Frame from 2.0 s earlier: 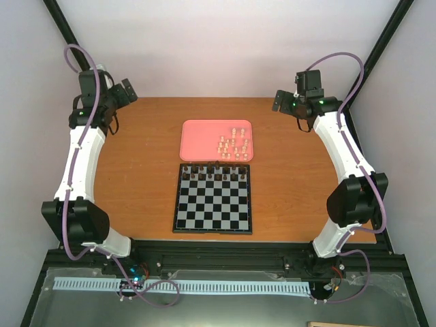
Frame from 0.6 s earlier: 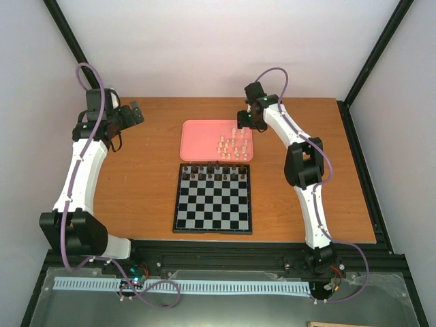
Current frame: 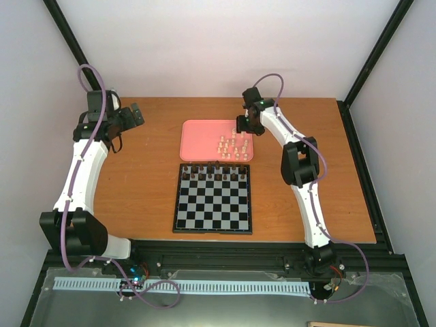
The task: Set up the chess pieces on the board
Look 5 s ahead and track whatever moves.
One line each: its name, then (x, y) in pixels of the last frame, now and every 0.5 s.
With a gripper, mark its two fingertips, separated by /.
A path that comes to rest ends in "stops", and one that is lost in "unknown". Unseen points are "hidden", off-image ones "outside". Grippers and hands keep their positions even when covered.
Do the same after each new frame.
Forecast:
robot's left gripper: (116, 121)/(140, 112) (116, 123)/(140, 114) (115, 124)/(140, 115) (116, 126)/(140, 117) (115, 132)/(140, 123) (118, 141)/(142, 132) (117, 148)/(142, 140) (117, 150)/(142, 141) (118, 153)/(143, 144) stops
robot's right gripper: (238, 131)/(251, 132) (238, 131)/(246, 132) (240, 131)/(243, 131) (243, 123)/(245, 123) (233, 125)/(236, 125) (220, 183)/(223, 181) (208, 200)/(210, 198) (202, 210)/(204, 208) (202, 218)/(204, 215) stops

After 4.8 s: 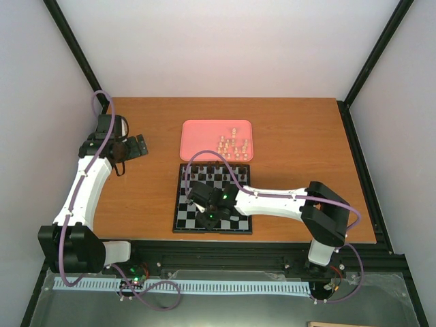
robot's left gripper: (118, 154)/(143, 146) (118, 154)/(144, 146) (119, 155)/(144, 147) (119, 156)/(144, 148) (119, 155)/(144, 148) (119, 155)/(144, 148) (118, 154)/(144, 146) (120, 160)/(145, 152) (123, 162)/(148, 155) stops
robot's right gripper: (203, 219)/(205, 217) (201, 218)/(203, 216) (201, 218)/(203, 216) (202, 219)/(204, 217) (201, 222)/(207, 215) (198, 217)/(210, 203) (216, 135)/(231, 131) (219, 130)/(228, 128) (217, 140)/(223, 138) (216, 145)/(222, 144) (217, 145)/(222, 143)

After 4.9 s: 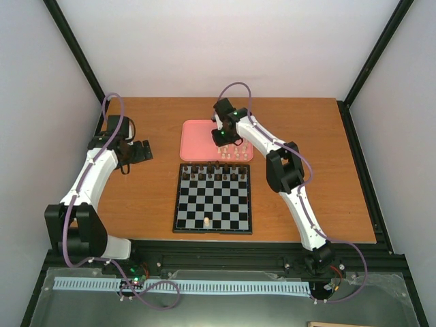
robot's right gripper: (217, 144)/(222, 143) (219, 145)/(221, 144) (219, 133)/(220, 132) (200, 159)/(202, 158) (190, 198)/(191, 196) (181, 213)/(182, 211) (178, 214)/(179, 213) (178, 211)/(179, 210) (180, 212)/(181, 211) (180, 212)/(181, 211) (181, 217)/(186, 209)

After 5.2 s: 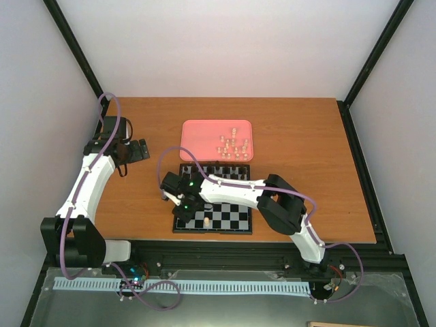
robot's right gripper: (181, 218)/(187, 208) (176, 178)/(188, 166) (211, 130)/(222, 125) (216, 132)/(226, 128) (216, 138)/(224, 135) (218, 138)/(224, 136) (219, 139)/(224, 137) (222, 140)/(224, 140) (220, 126)/(221, 125) (205, 172)/(207, 171) (195, 207)/(196, 205)

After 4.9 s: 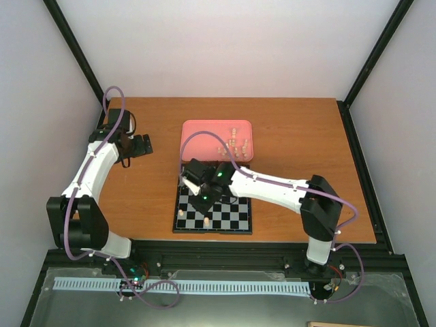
robot's right gripper: (197, 205)/(199, 203) (191, 212)/(192, 211) (190, 214)/(191, 213) (189, 215)/(190, 213) (189, 214)/(190, 213) (191, 214)/(192, 213) (191, 218)/(195, 212) (189, 217)/(196, 207) (196, 151)/(207, 144) (215, 141)/(223, 138) (213, 145)/(220, 142)

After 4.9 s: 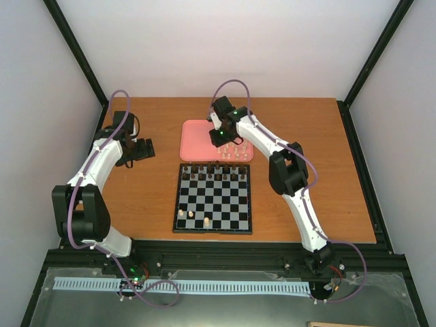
white chess pawn: (219, 150) hidden hidden hidden hidden hidden hidden hidden hidden (198, 213) (198, 213)
robot's right gripper: (213, 144)/(220, 141) (215, 151)/(221, 148) (218, 150)/(220, 149) (216, 144)/(217, 143) (203, 151)/(204, 150) (204, 204)/(205, 203) (198, 210)/(199, 209) (198, 211)/(199, 210) (197, 213)/(198, 211) (199, 214)/(205, 206) (197, 162)/(207, 154)

